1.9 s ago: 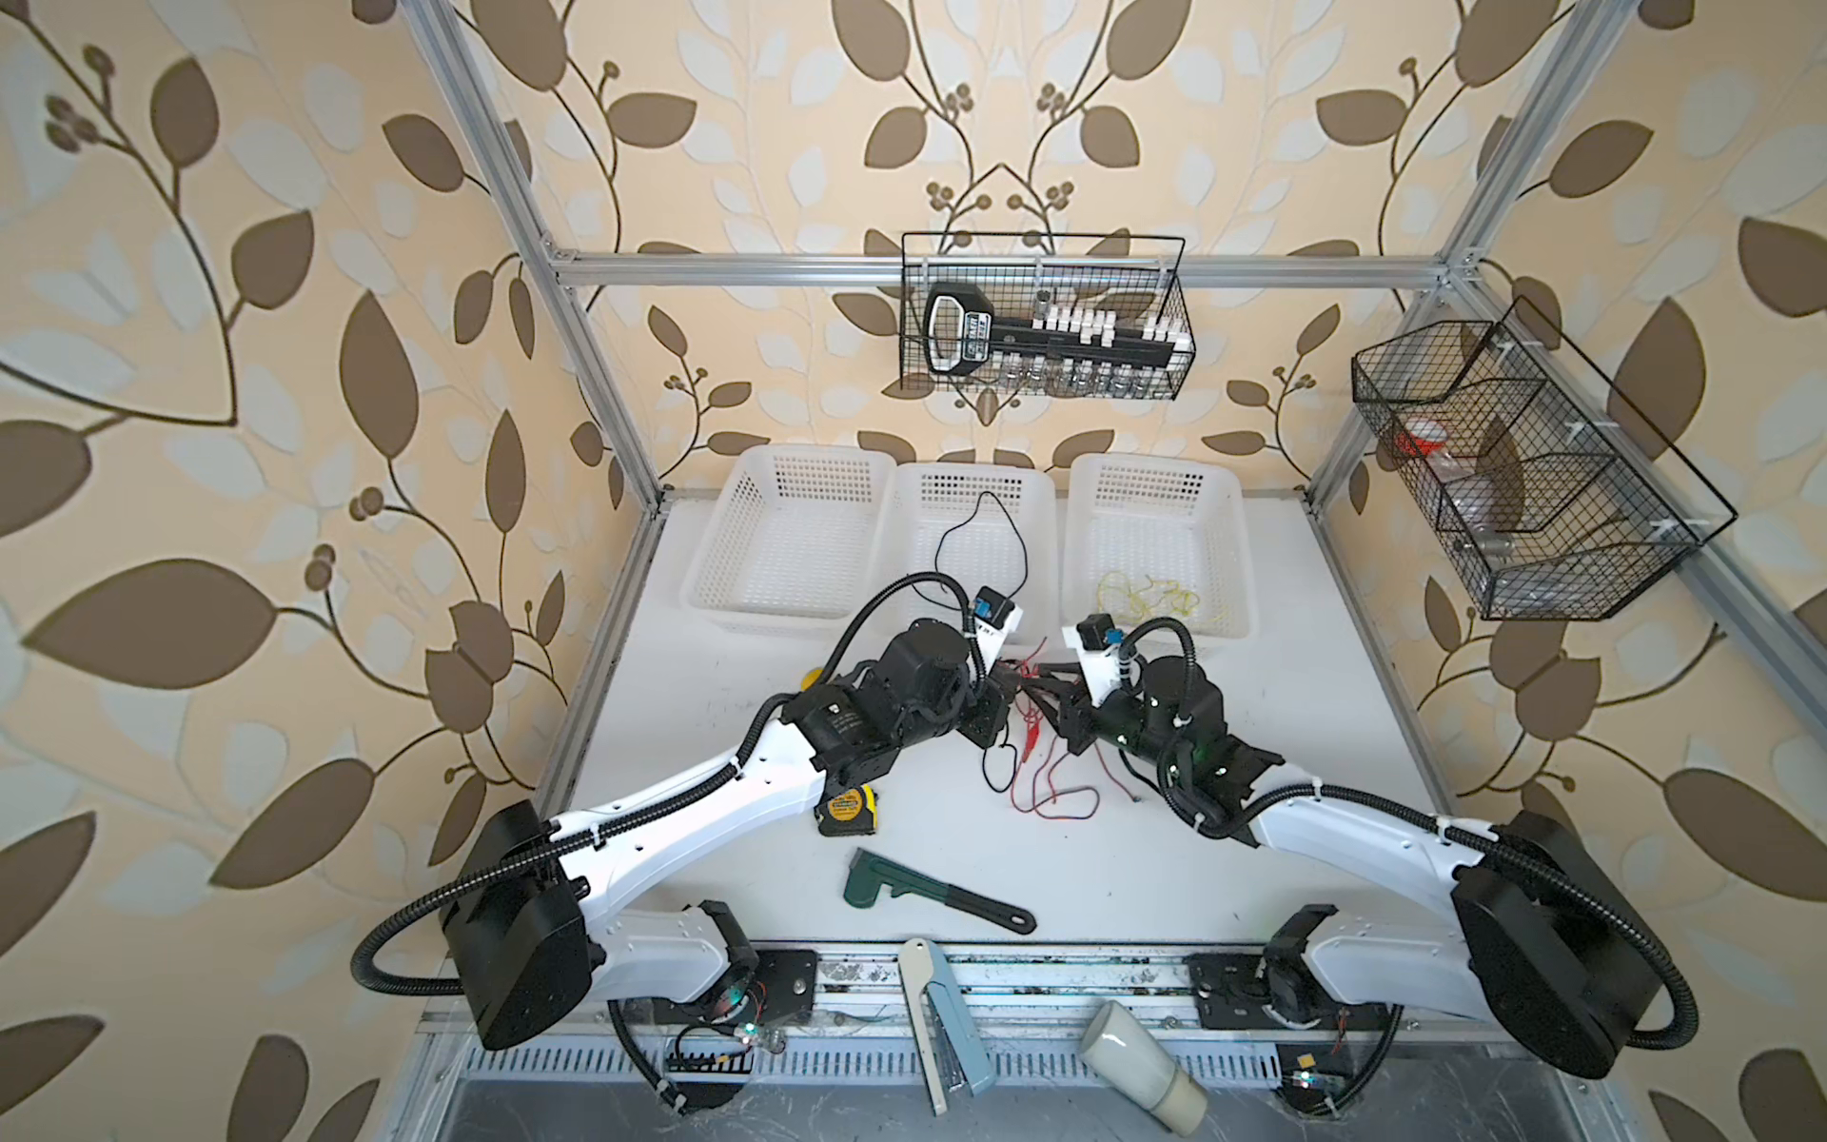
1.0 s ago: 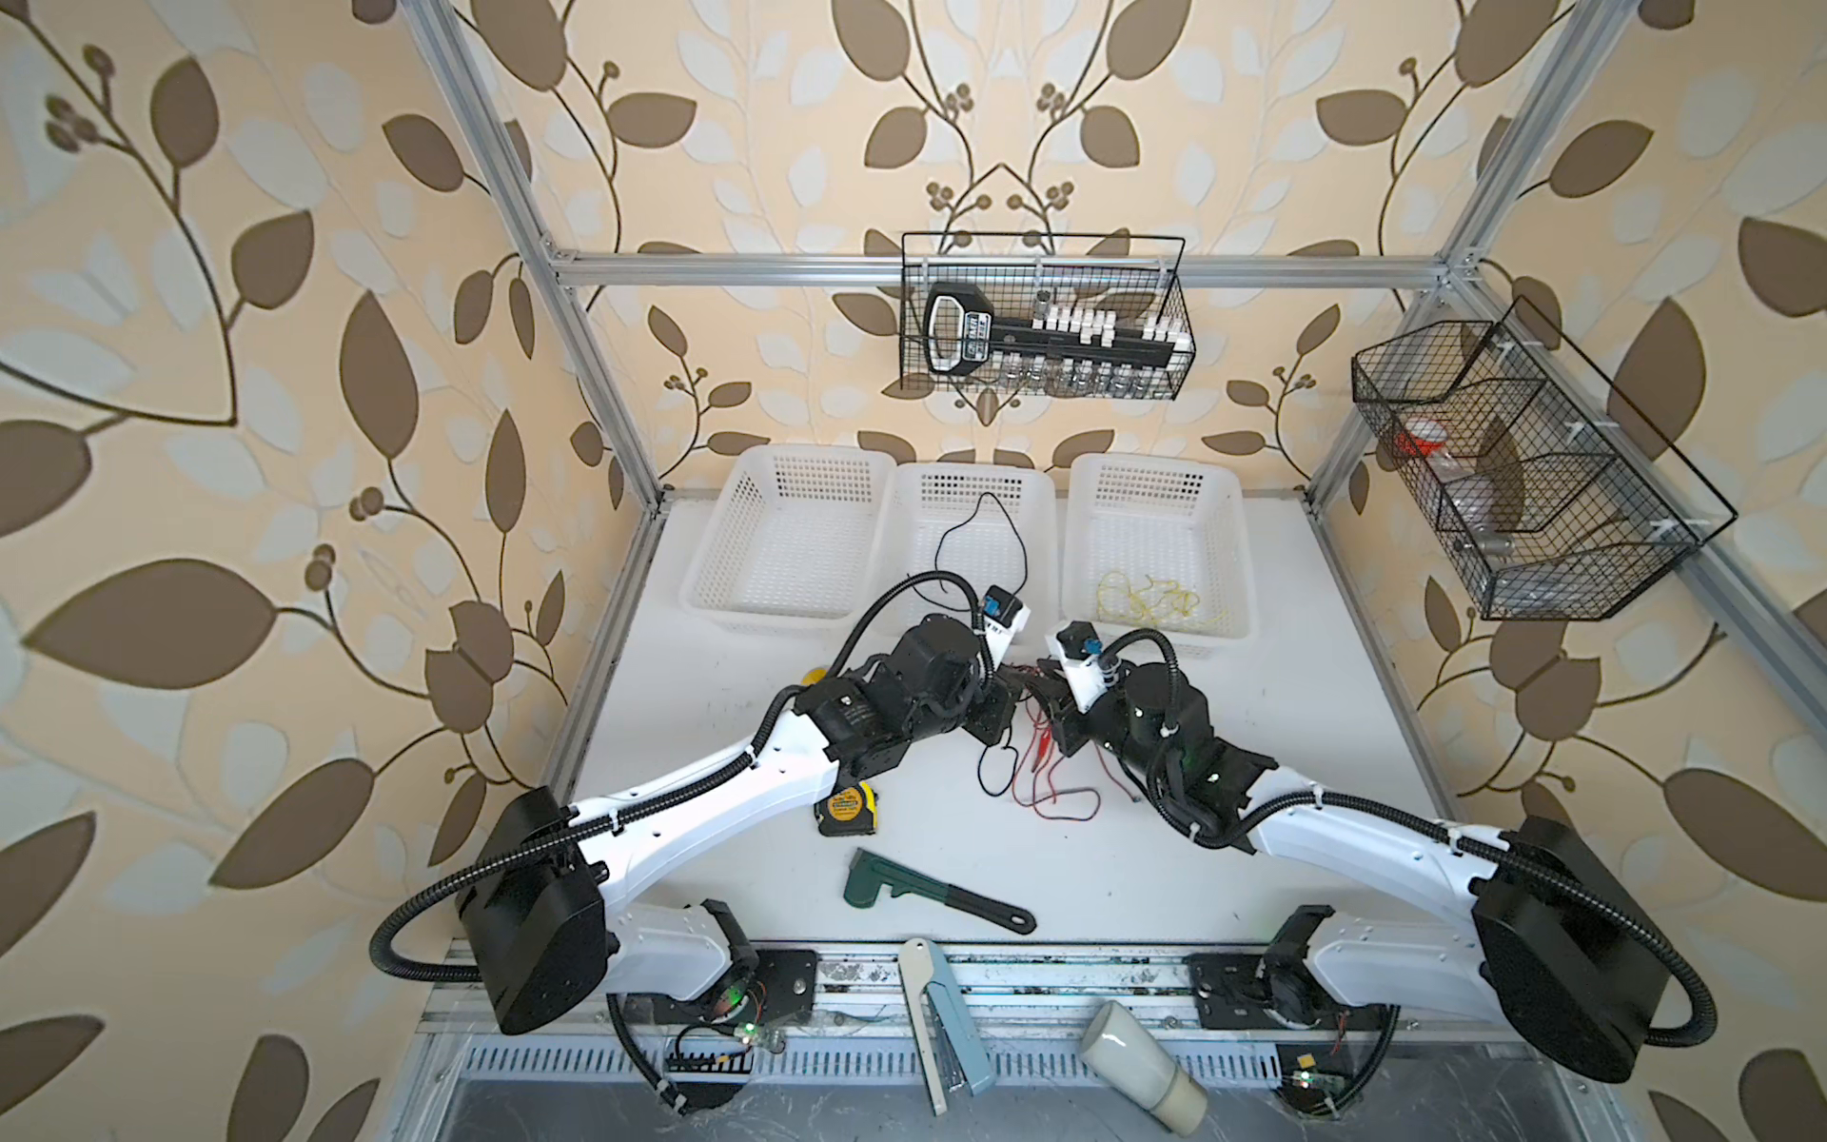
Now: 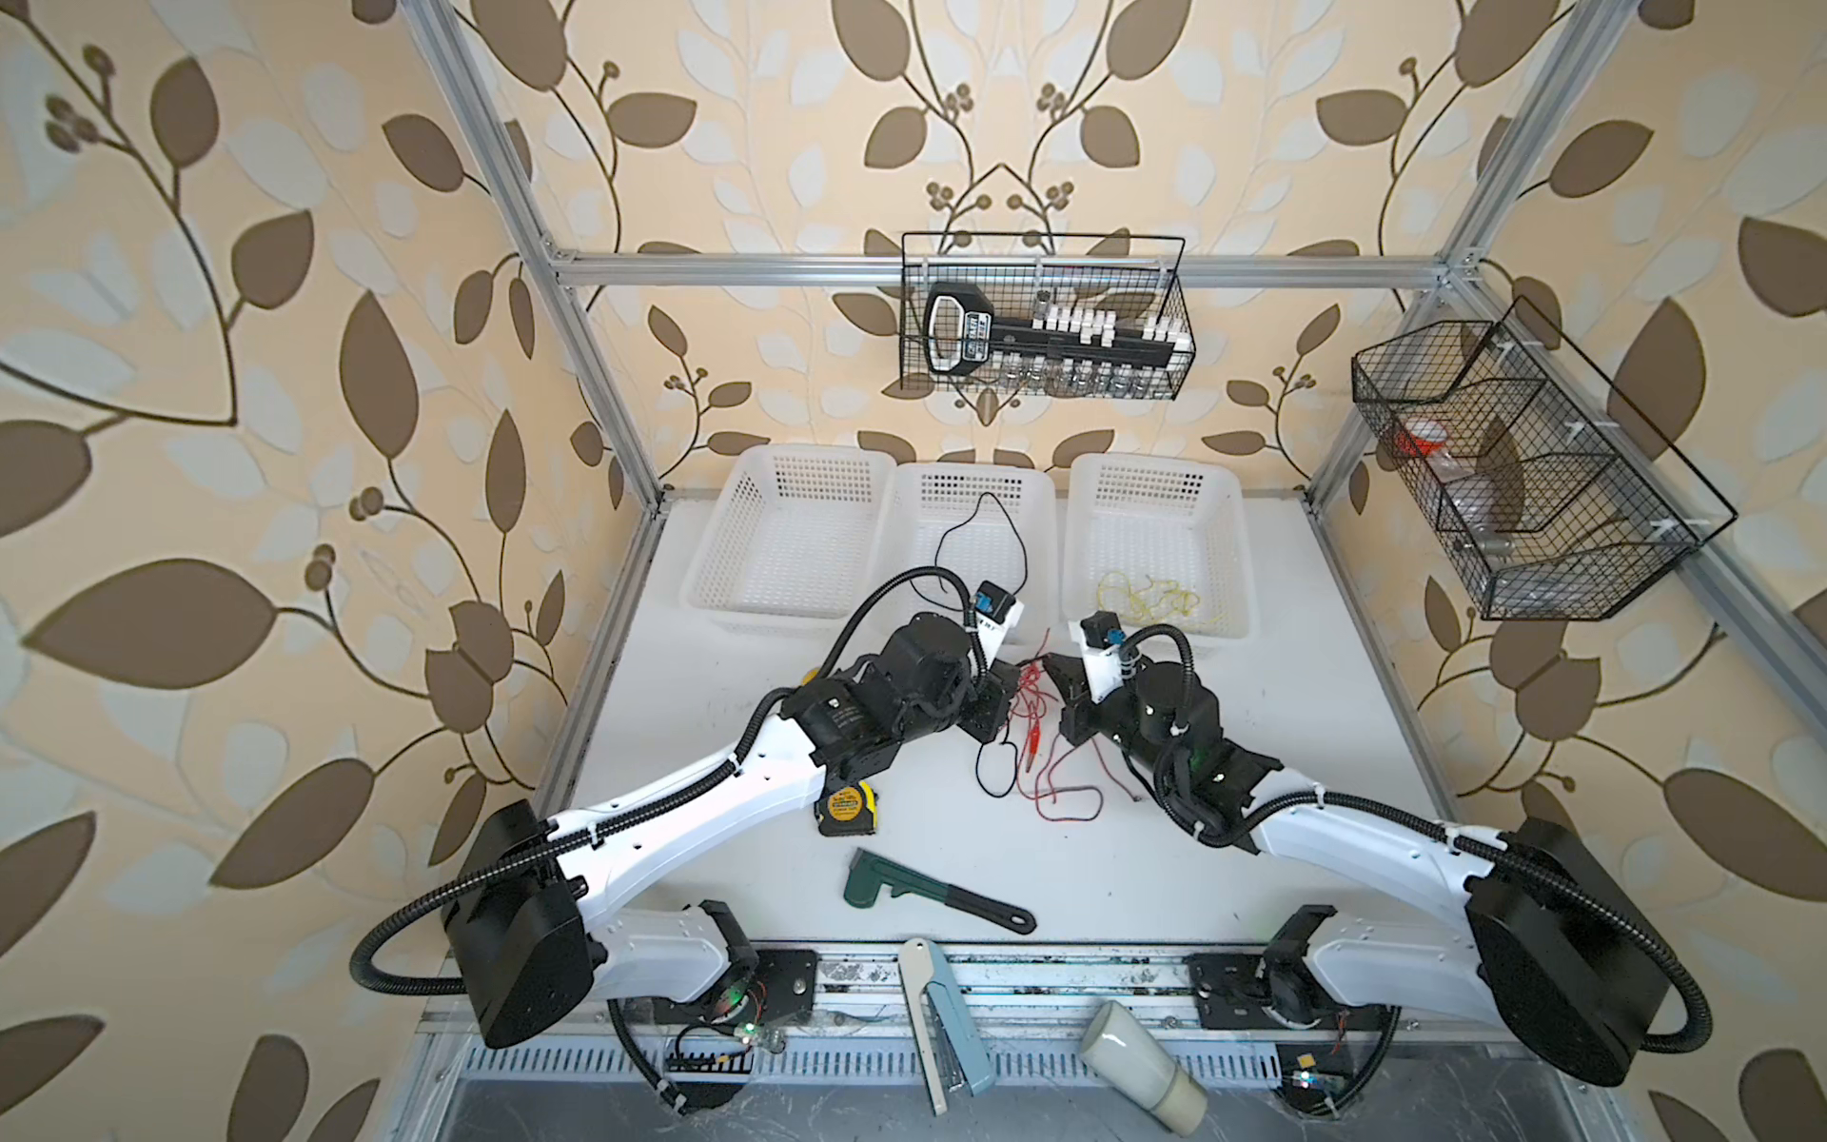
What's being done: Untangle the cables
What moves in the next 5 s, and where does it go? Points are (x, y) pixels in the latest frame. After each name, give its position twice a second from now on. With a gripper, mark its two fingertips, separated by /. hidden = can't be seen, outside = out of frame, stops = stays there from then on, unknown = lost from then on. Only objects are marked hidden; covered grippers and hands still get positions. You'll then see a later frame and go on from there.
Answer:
robot's left gripper: (1015, 674)/(1017, 675) (1014, 674)/(1016, 675) (1014, 673)/(1016, 675) (1009, 644)/(1011, 646) (1010, 647)/(1013, 649) (1013, 649)/(1015, 651) (1015, 652)/(1018, 653) (1014, 650)/(1016, 652) (997, 648)/(1000, 650) (972, 639)/(975, 641) (975, 634)/(1024, 670)
robot's right gripper: (1048, 660)/(1049, 660) (1042, 677)/(1046, 674) (1040, 686)/(1046, 683) (1045, 704)/(1055, 699) (1052, 671)/(1073, 658) (1025, 687)/(1044, 668) (1024, 672)/(1037, 660) (1028, 668)/(1029, 667) (1049, 652)/(1050, 652) (1055, 658)/(1055, 658) (1074, 671)/(1075, 670)

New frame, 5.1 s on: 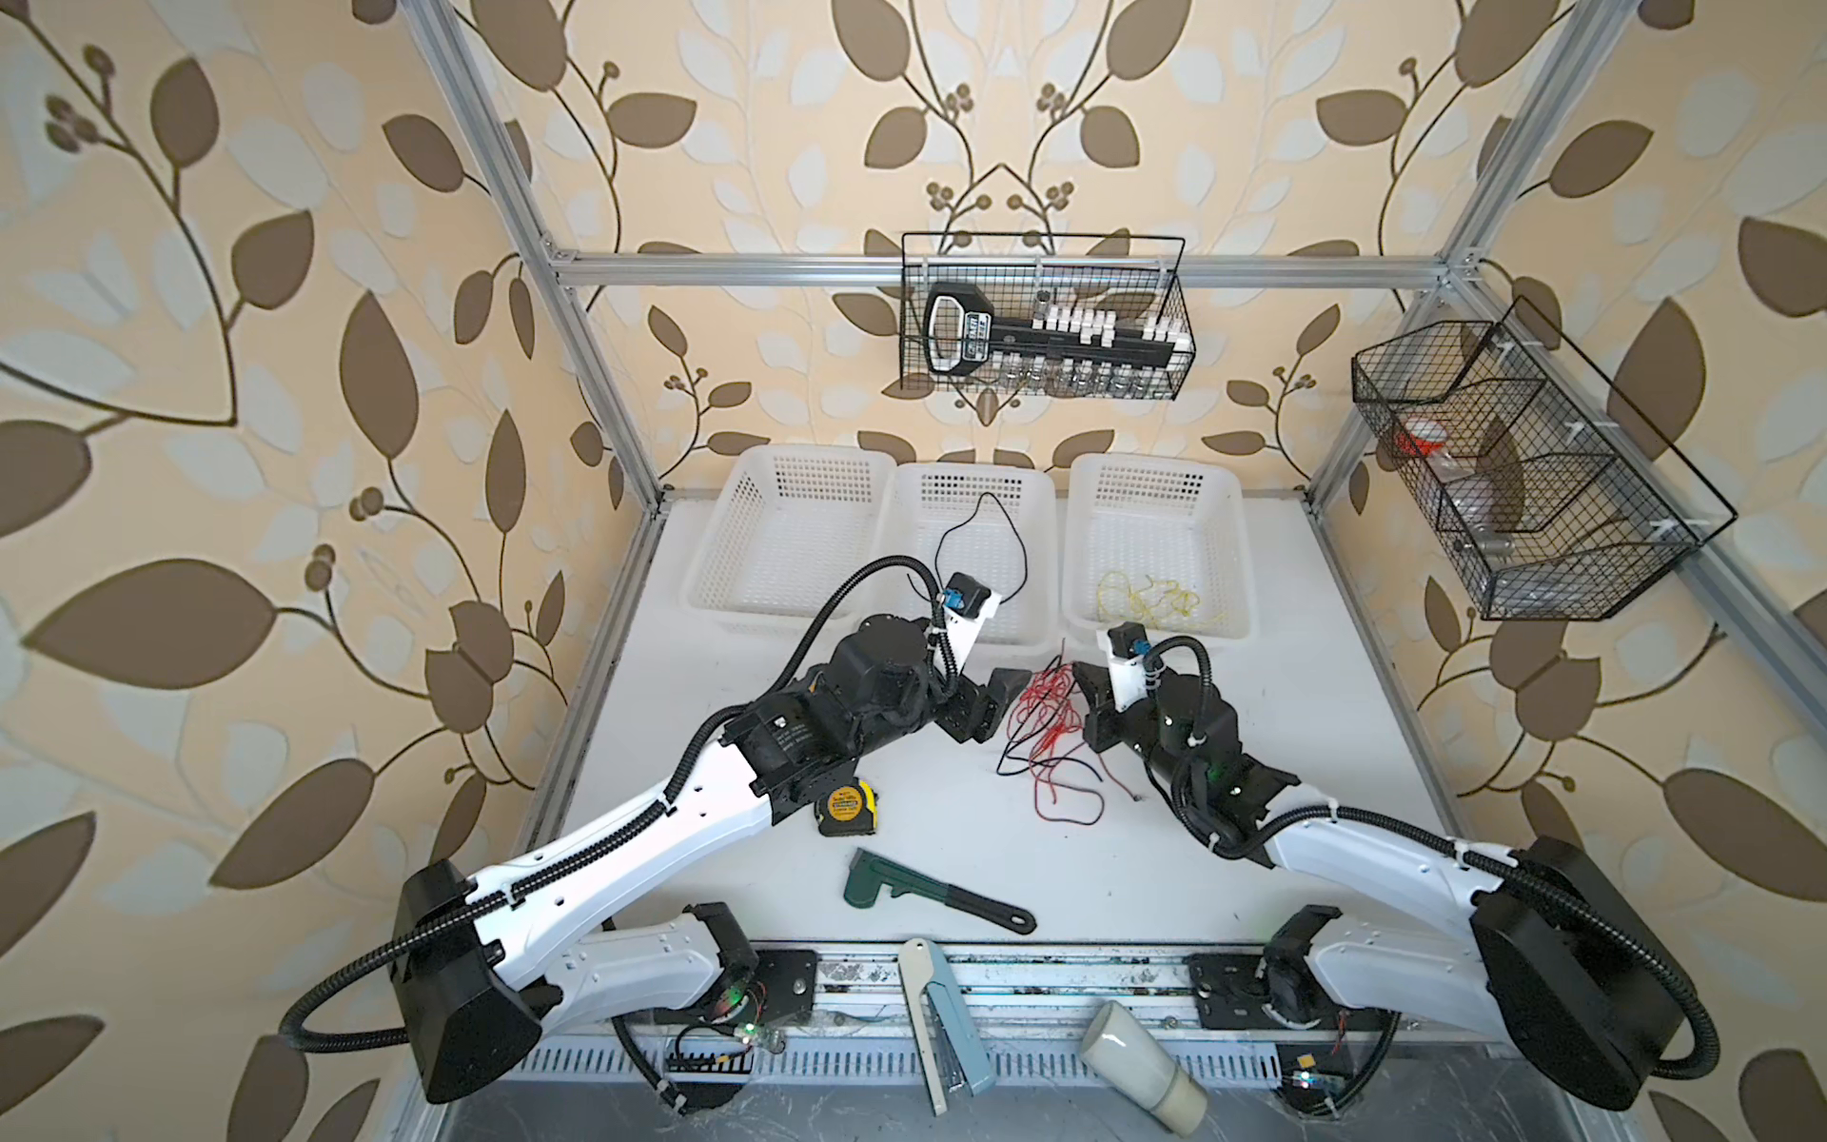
black cable: (1039, 731) (1036, 725) (1036, 725) (1036, 725) (1039, 731) (1036, 731) (1016, 717) (982, 671) (947, 620) (905, 594) (948, 565)
thin red cable: (1042, 702) (1036, 705) (1028, 708) (1025, 708) (1028, 705) (1025, 705) (1005, 694) (1036, 702) stops
robot's left gripper: (974, 637)/(1027, 676) (952, 619)/(1002, 642) (997, 643)/(1030, 661) (1005, 652)/(1032, 667) (1005, 668)/(1030, 683) (1022, 677)/(1024, 678) (989, 648)/(992, 649) (945, 608)/(948, 609) (890, 561)/(893, 562) (870, 528)/(873, 528) (933, 492)/(936, 492)

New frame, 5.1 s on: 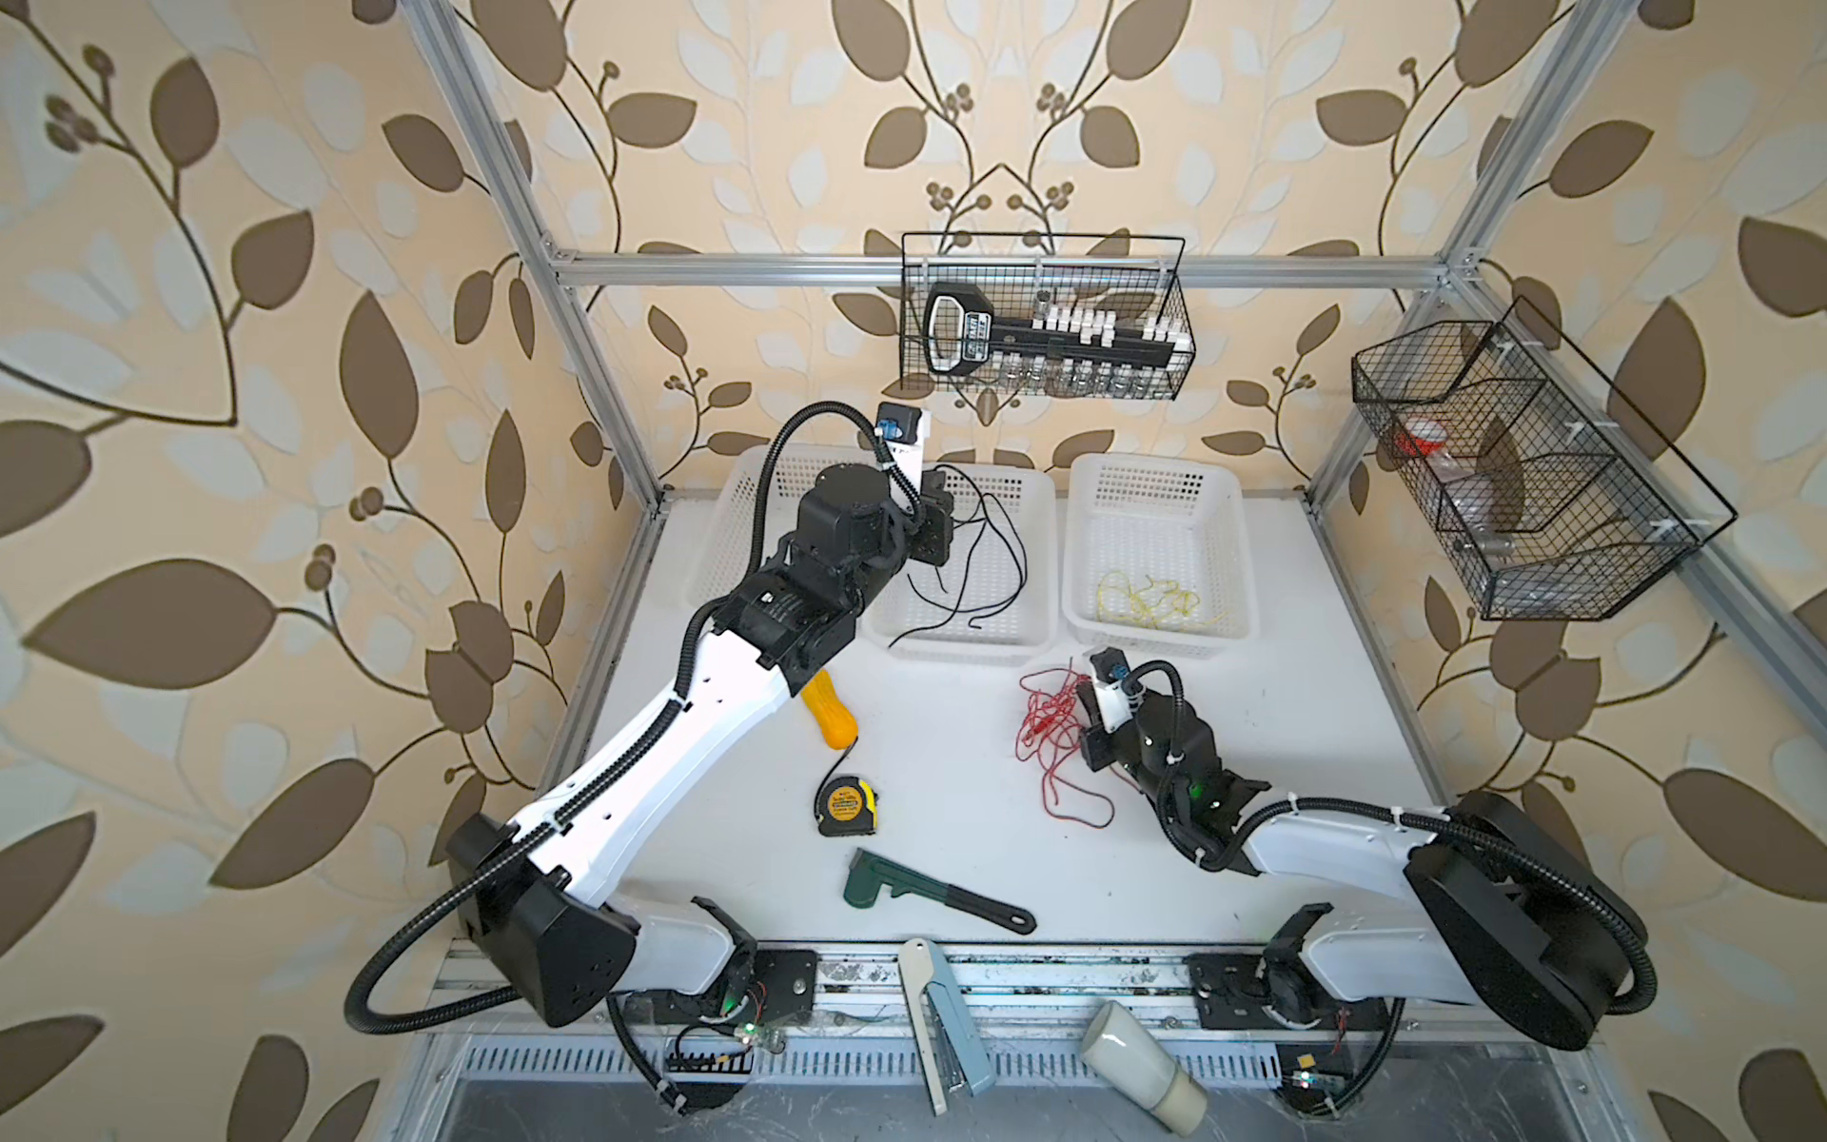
black cable: (956, 560) (969, 581) (981, 595) stops
red cable with alligator clip: (1065, 748) (1063, 748) (1062, 748) (1061, 747) (1056, 741) (1051, 735) (1047, 730) (1046, 727) (1044, 724) (1040, 717) (1035, 708)
thin red cable: (1048, 708) (1046, 708) (1045, 708) (1044, 706) (1039, 698) (1034, 690) (1031, 684) (1032, 679) (1032, 674) (1026, 663) (1019, 654)
robot's left gripper: (937, 477)/(940, 477) (953, 505)/(956, 506) (935, 562)/(969, 567) (920, 579)/(984, 588) (961, 615)/(1018, 629) (992, 642)/(1024, 651) (968, 630)/(1023, 650) (987, 672)/(1030, 692) (1001, 682)/(1015, 687) (1002, 684)/(1005, 685) (998, 676)/(1002, 678)
robot's right gripper: (1079, 688)/(1080, 688) (1076, 687)/(1077, 686) (1073, 689)/(1074, 688) (1072, 690)/(1073, 690) (1058, 656)/(1061, 654) (1055, 651)/(1057, 649) (1063, 648)/(1065, 646) (1063, 644)/(1065, 643) (1063, 646)/(1065, 645) (1063, 650)/(1074, 645) (1057, 689)/(1073, 678)

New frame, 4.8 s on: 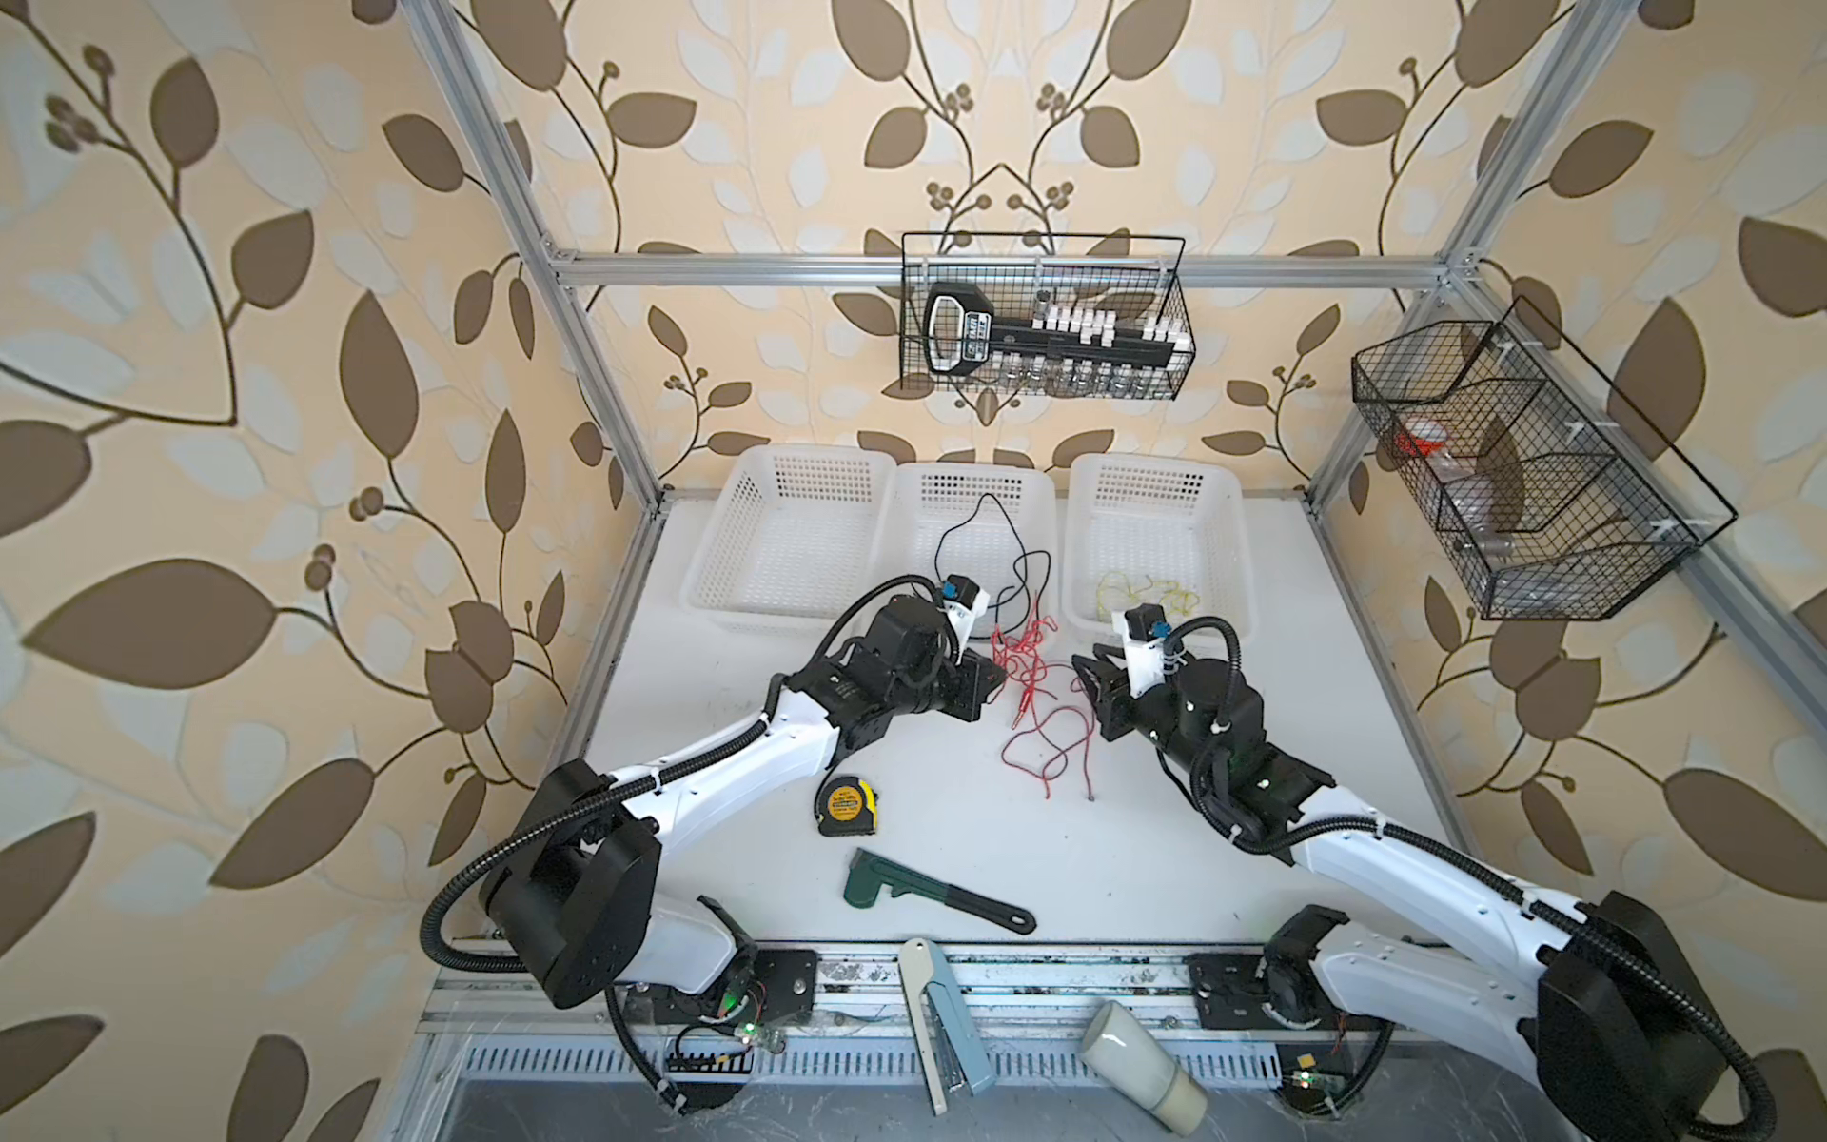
red cable with alligator clip: (1036, 708) (1033, 708) (1031, 699) (1031, 697) (1039, 702) (1051, 701) (1056, 694) (1064, 691) (1057, 702) (1058, 697) (1069, 682)
robot's left gripper: (999, 675)/(1003, 676) (998, 675)/(1002, 676) (999, 668)/(1003, 669) (998, 667)/(1001, 668) (1011, 677)/(1015, 679) (1019, 683)/(1022, 685) (969, 652)/(973, 653) (942, 647)/(946, 649) (965, 661)/(968, 662) (973, 662)/(977, 664) (985, 644)/(988, 646)
robot's right gripper: (1074, 659)/(1092, 651) (1033, 705)/(1049, 695) (1034, 705)/(1034, 705) (1064, 688)/(1068, 686) (1059, 682)/(1074, 673) (1058, 658)/(1060, 657) (1087, 650)/(1088, 650) (1099, 661)/(1100, 660) (1092, 667)/(1108, 662) (1090, 686)/(1108, 681) (1089, 691)/(1109, 684)

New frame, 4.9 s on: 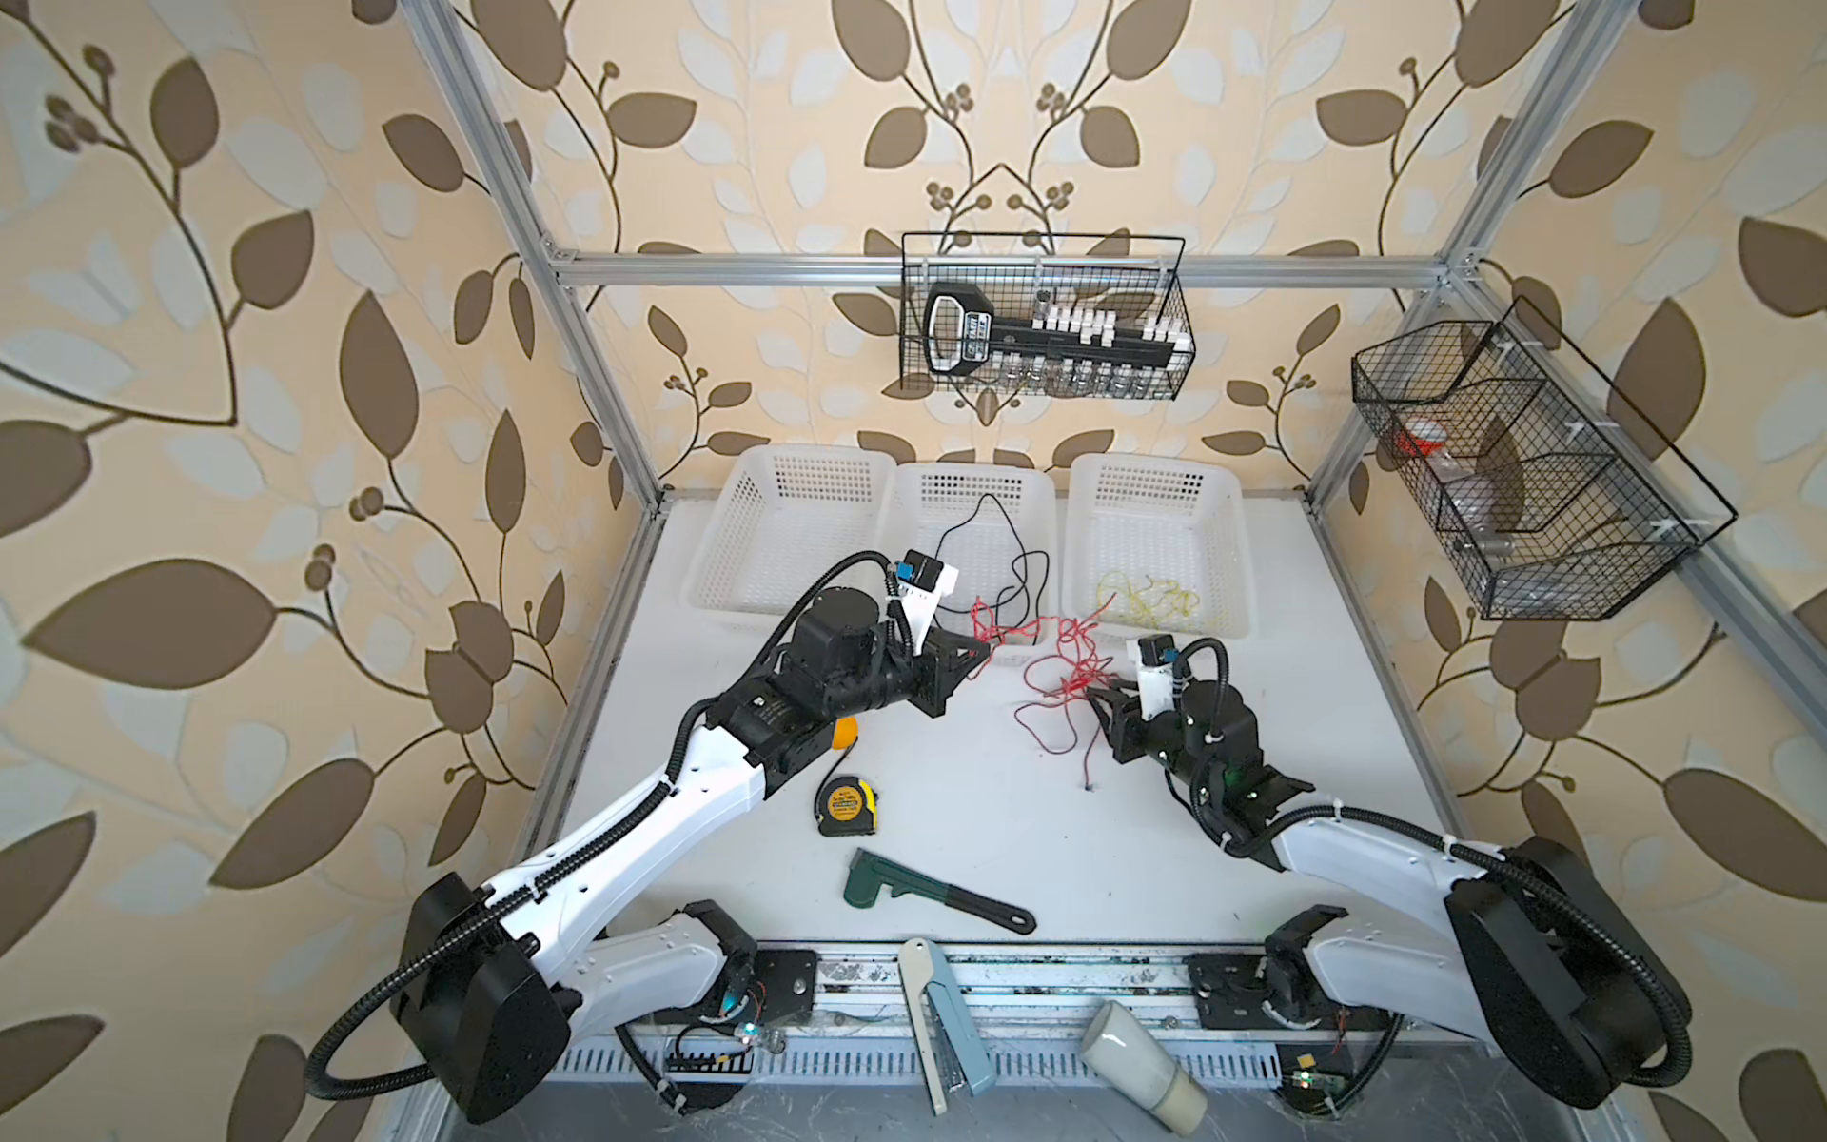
red cable with alligator clip: (1068, 682) (1076, 682) (1076, 682) (1077, 682) (1079, 682) (1085, 669) (1103, 657) (1145, 634) (1177, 649) (1170, 670) (1136, 658)
thin red cable: (1022, 625) (1028, 625) (1028, 625) (1028, 625) (1028, 625) (1028, 620) (982, 598) (926, 575) (846, 559) (850, 553) (806, 541)
robot's left gripper: (982, 646)/(986, 648) (992, 648)/(994, 650) (991, 646)/(993, 648) (991, 646)/(993, 648) (993, 649)/(996, 651) (988, 644)/(991, 645) (917, 616)/(921, 617) (850, 610)/(854, 610) (809, 610)/(813, 609) (831, 600)/(836, 599) (786, 572)/(790, 571)
robot's right gripper: (1089, 691)/(1109, 685) (1092, 671)/(1112, 663) (1107, 673)/(1128, 663) (1108, 676)/(1130, 662) (1102, 671)/(1124, 657) (1117, 649)/(1118, 648) (1179, 628)/(1180, 628) (1253, 643)/(1254, 643) (1300, 661)/(1301, 662) (1261, 653)/(1262, 653) (1215, 629)/(1216, 629)

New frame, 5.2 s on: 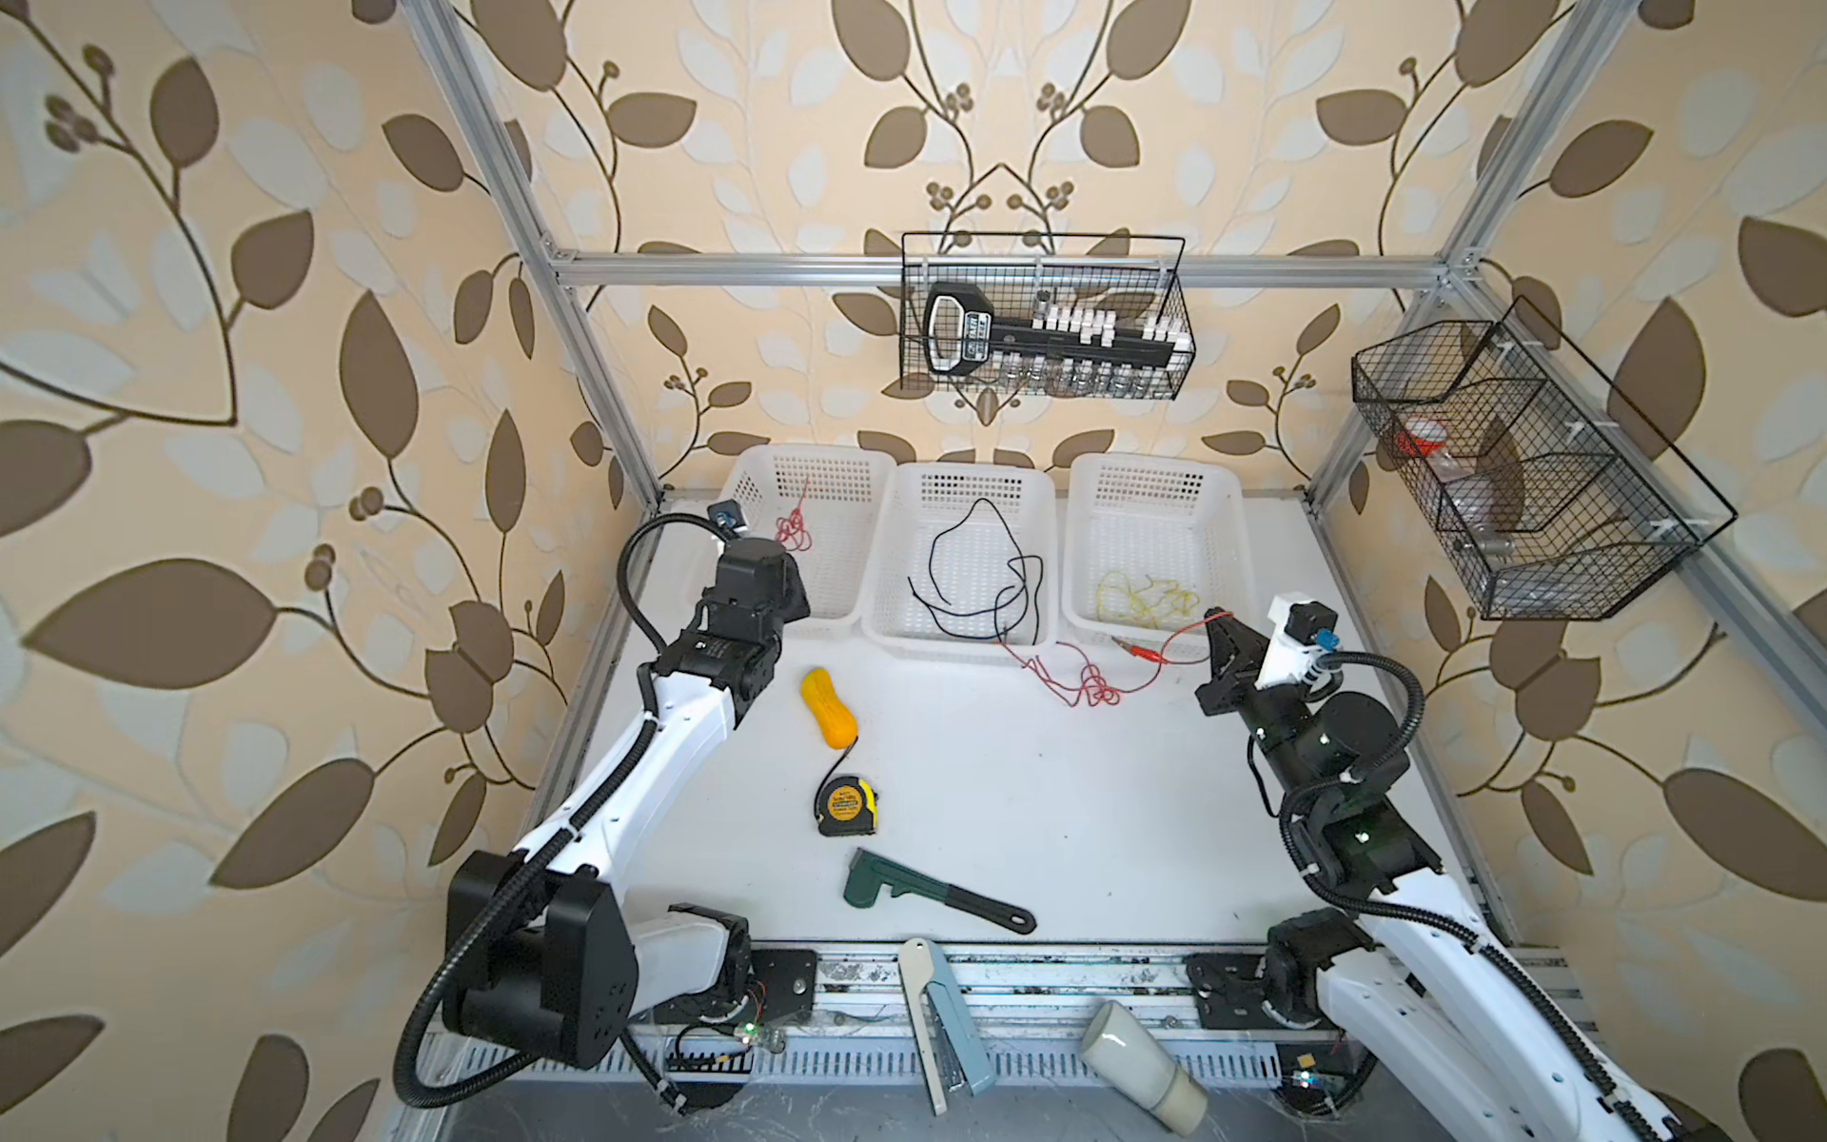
red cable with alligator clip: (1125, 654) (1099, 662) (1082, 660) (1076, 647) (1071, 638) (1069, 637) (1073, 637) (1080, 622) (1056, 602) (950, 542) (816, 508)
thin red cable: (791, 537) (791, 557) (805, 574) stops
robot's left gripper: (759, 574)/(762, 572) (759, 578)/(771, 573) (753, 581)/(815, 554) (861, 560)/(925, 573) (953, 602)/(1001, 656) (1019, 637)/(1056, 708) (1019, 660)/(1051, 711) (1022, 655)/(1024, 658) (1003, 554)/(1006, 556) (907, 476)/(910, 477) (787, 453)/(790, 453)
robot's right gripper: (1209, 613)/(1210, 613) (1167, 611)/(1168, 611) (1146, 606)/(1147, 605) (1139, 588)/(1140, 587) (1130, 576)/(1131, 576) (1124, 576)/(1125, 576) (1131, 577)/(1131, 577) (1131, 588)/(1134, 587) (1118, 611)/(1136, 606) (1110, 617)/(1134, 608) (1108, 626)/(1132, 617)

